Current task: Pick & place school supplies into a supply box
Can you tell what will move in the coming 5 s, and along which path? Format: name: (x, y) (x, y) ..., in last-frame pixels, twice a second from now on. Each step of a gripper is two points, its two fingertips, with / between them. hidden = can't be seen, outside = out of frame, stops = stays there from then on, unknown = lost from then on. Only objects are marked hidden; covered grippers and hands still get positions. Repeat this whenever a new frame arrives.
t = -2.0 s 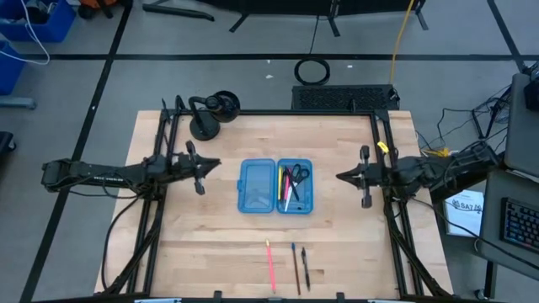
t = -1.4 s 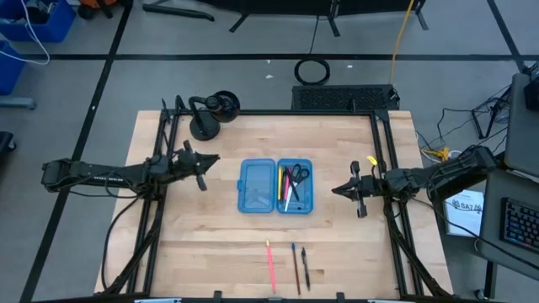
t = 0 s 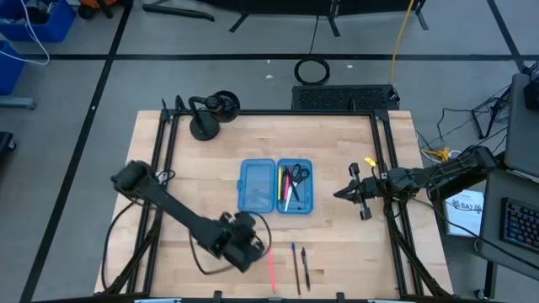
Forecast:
robot's left gripper: (255, 230)/(256, 231) (272, 239)/(273, 241) (271, 246)/(270, 248) (278, 228)/(277, 230) (280, 236)/(269, 240) (269, 237)/(257, 238) (271, 241)/(262, 240) (272, 248)/(263, 247) (273, 244)/(264, 244) (268, 244)/(264, 244) (268, 244)/(267, 244)

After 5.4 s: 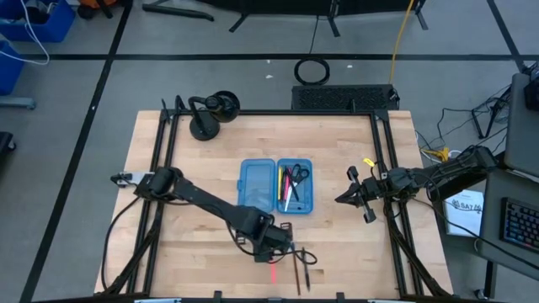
pink pen: (272, 259) (277, 228) (282, 198) (285, 179) stops
robot's left gripper: (272, 236)/(271, 236) (285, 197)/(284, 197) (287, 163)/(286, 163) (283, 169)/(282, 169) (285, 164)/(283, 164) (292, 163)/(285, 163) (288, 154)/(281, 154) (289, 171)/(281, 171) (288, 175)/(281, 175) (289, 172)/(283, 172) (288, 170)/(285, 170)

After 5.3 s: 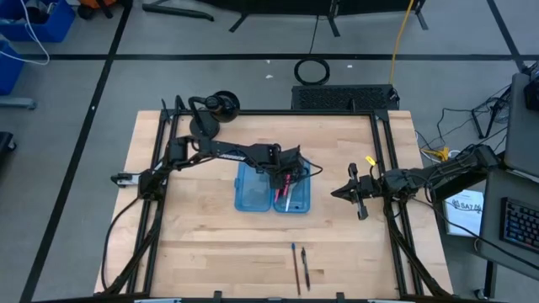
robot's left gripper: (289, 167)/(283, 167) (294, 162)/(286, 162) (264, 170)/(262, 172) (247, 176)/(247, 176) (225, 181)/(225, 181) (220, 181)/(220, 181) (225, 173)/(225, 174) (214, 183)/(214, 183) (207, 177)/(207, 178) stops
robot's right gripper: (331, 193)/(331, 193) (331, 193)/(331, 193) (332, 197)/(332, 197) (332, 197)/(332, 197) (333, 195)/(333, 195) (330, 192)/(330, 192) (327, 185)/(327, 185) (320, 193)/(320, 193) (312, 206)/(312, 206) (288, 259)/(288, 259) (290, 281)/(290, 281)

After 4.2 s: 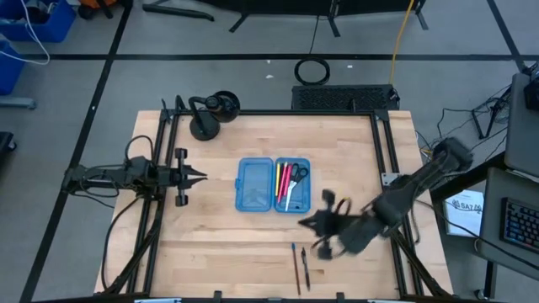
black pen: (306, 268) (306, 268) (306, 268) hidden hidden hidden hidden hidden hidden (286, 180) (286, 180)
robot's right gripper: (299, 221)/(299, 221) (288, 285)/(288, 285) (289, 284)/(290, 284) (301, 276)/(310, 275) (304, 270)/(311, 269) (311, 270)/(318, 268) (319, 268)/(320, 267) (315, 251)/(316, 251) (292, 209)/(293, 209) (286, 178)/(287, 178) (287, 184)/(288, 184)

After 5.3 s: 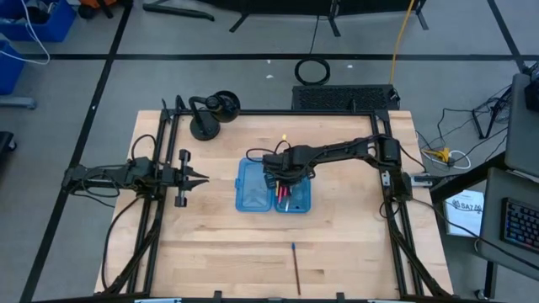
robot's left gripper: (209, 178)/(209, 180) (209, 178)/(209, 180) (209, 178)/(209, 181) (212, 186)/(212, 188) (214, 168)/(215, 171) (214, 167)/(214, 169) (214, 162)/(215, 163) (248, 176)/(249, 178) (280, 219)/(278, 221) (298, 243)/(289, 246) (300, 250)/(290, 252)
robot's right gripper: (284, 182)/(285, 182) (281, 183)/(288, 182) (287, 169)/(291, 165) (302, 192)/(302, 192) (323, 179)/(323, 179) (336, 185)/(336, 185) (337, 189)/(337, 189) stops

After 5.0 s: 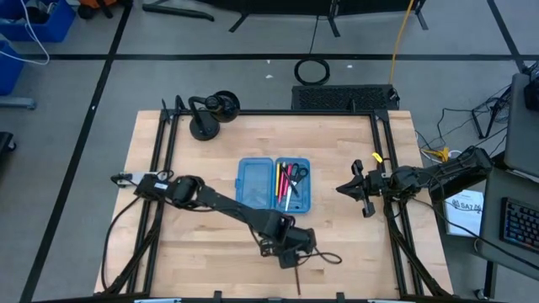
brown pencil with blue eraser: (296, 268) (296, 268) (299, 267) (294, 262) (289, 258) (287, 243) (288, 212) (290, 181) stops
robot's left gripper: (300, 250)/(290, 252) (300, 249)/(292, 250) (296, 244)/(288, 246) (289, 247)/(288, 247) (289, 245)/(288, 245) (291, 212)/(290, 212) (290, 180)/(289, 180) (289, 161)/(288, 161) (284, 165)/(283, 165) (284, 161)/(283, 161) (284, 166)/(283, 166)

